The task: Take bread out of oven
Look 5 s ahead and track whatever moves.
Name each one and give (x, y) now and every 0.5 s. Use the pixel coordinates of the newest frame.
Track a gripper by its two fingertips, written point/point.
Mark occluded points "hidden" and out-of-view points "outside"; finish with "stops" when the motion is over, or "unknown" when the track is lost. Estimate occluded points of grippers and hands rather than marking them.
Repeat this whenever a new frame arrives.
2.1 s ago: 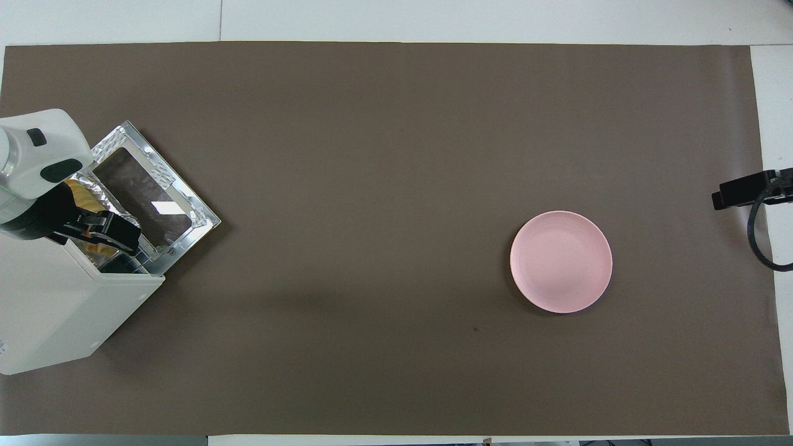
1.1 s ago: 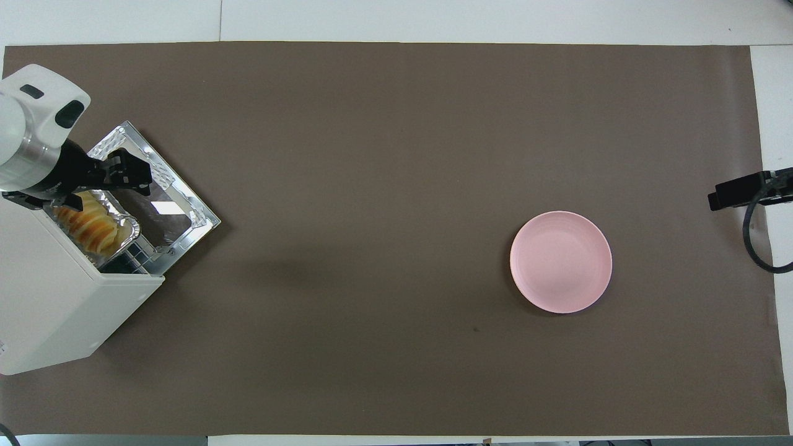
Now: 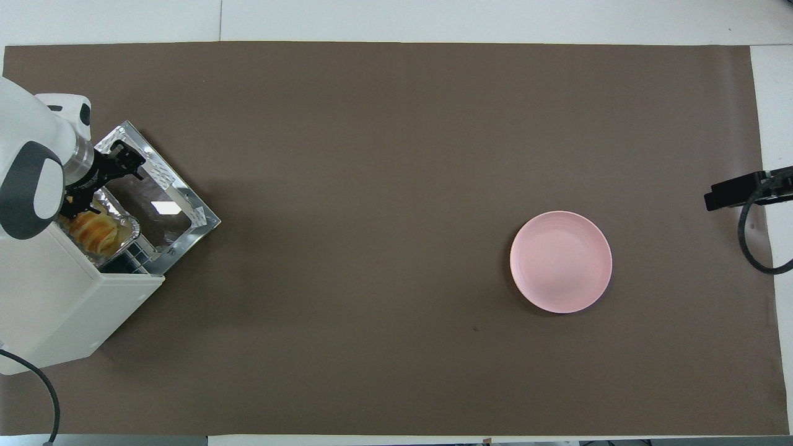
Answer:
foil tray: (90, 217) (91, 216) (112, 207) (218, 182) (289, 192) (369, 214) (386, 225) (389, 230) stops
golden ridged bread: (85, 217) (86, 216) (108, 204) (216, 177) (288, 188) (368, 214) (386, 226) (389, 232) stops
robot's left gripper: (134, 173)/(94, 205) (124, 196)/(110, 207) (131, 177)/(131, 178) (251, 153)/(250, 154) (381, 206)/(380, 206) (401, 224)/(401, 224) (421, 232)/(404, 232) (358, 192)/(309, 198) (215, 233)/(153, 235) (167, 260)/(104, 264) (155, 258)/(93, 262)
robot's right gripper: (782, 193)/(713, 201) (779, 193)/(711, 201) (779, 193)/(711, 201) (779, 194)/(711, 203) (783, 196)/(714, 203) (784, 196)/(715, 203) (787, 196)/(719, 203) (777, 197)/(709, 204) (635, 193)/(571, 195) (500, 211)/(447, 208) (461, 215)/(415, 213)

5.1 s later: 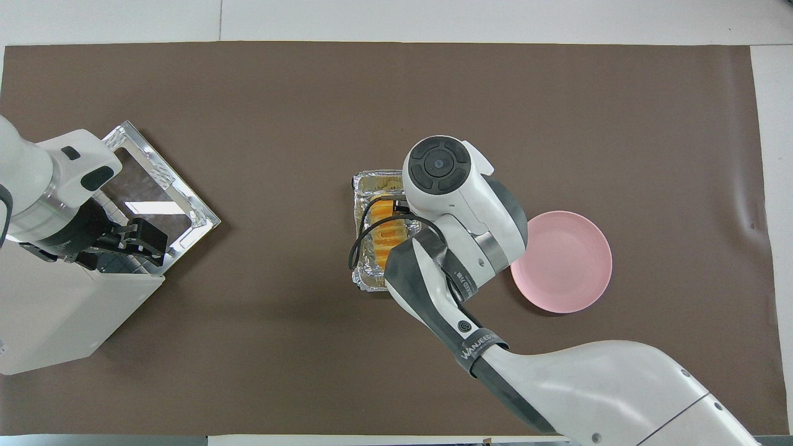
foil tray: (389, 230) (389, 230) (389, 230) (394, 232) (403, 230) (460, 191) (540, 150) (574, 135) (582, 130) (590, 125) (590, 125)
golden ridged bread: (389, 232) (389, 232) (389, 232) (393, 233) (402, 232) (459, 195) (537, 157) (569, 142) (575, 135) (581, 129) (581, 129)
robot's left gripper: (156, 256)/(94, 261) (148, 248)/(87, 254) (143, 247)/(81, 253) (142, 246)/(80, 252) (141, 245)/(80, 251) (135, 243)/(72, 248) (118, 246)/(51, 247) (118, 245)/(51, 246) (113, 212)/(45, 213) stops
robot's right gripper: (460, 214)/(415, 212) (456, 208)/(412, 207) (457, 213)/(414, 217) (441, 210)/(420, 213) (430, 211)/(430, 211) (509, 159)/(508, 159) (595, 122)/(594, 122) (621, 100)/(620, 100) (624, 103)/(615, 103) (648, 101)/(604, 106) (618, 104)/(573, 110)

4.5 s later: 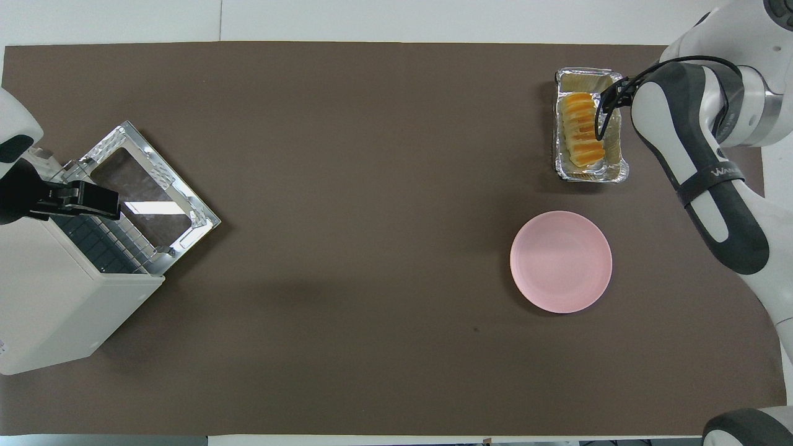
golden ridged bread: (581, 129) (581, 129) (581, 129) (581, 129) (585, 129) (601, 143) (587, 197) (560, 252) stops
robot's right gripper: (648, 101)/(606, 106) (620, 103)/(575, 109) (608, 111)/(567, 118) (598, 115)/(571, 119) (587, 117)/(581, 118) (608, 122)/(604, 123) (586, 188)/(582, 189) (563, 244)/(559, 244) (565, 248)/(556, 248) (591, 245)/(547, 248) (674, 208)/(618, 212)

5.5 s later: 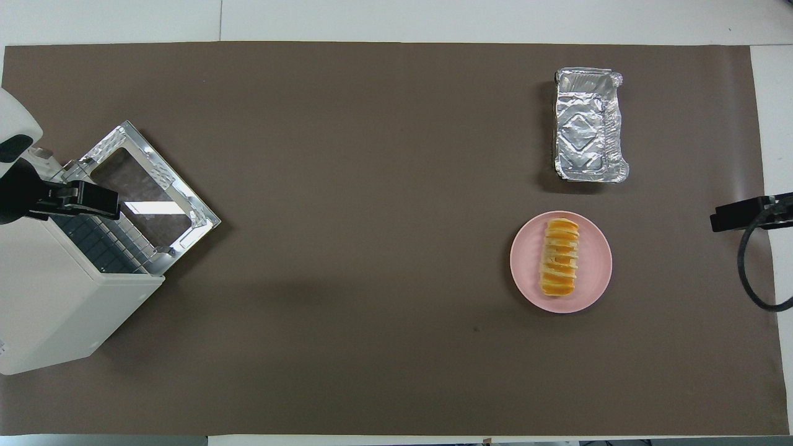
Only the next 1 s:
robot's right gripper: (790, 215)/(718, 222) outside/(780, 223) outside/(763, 209)

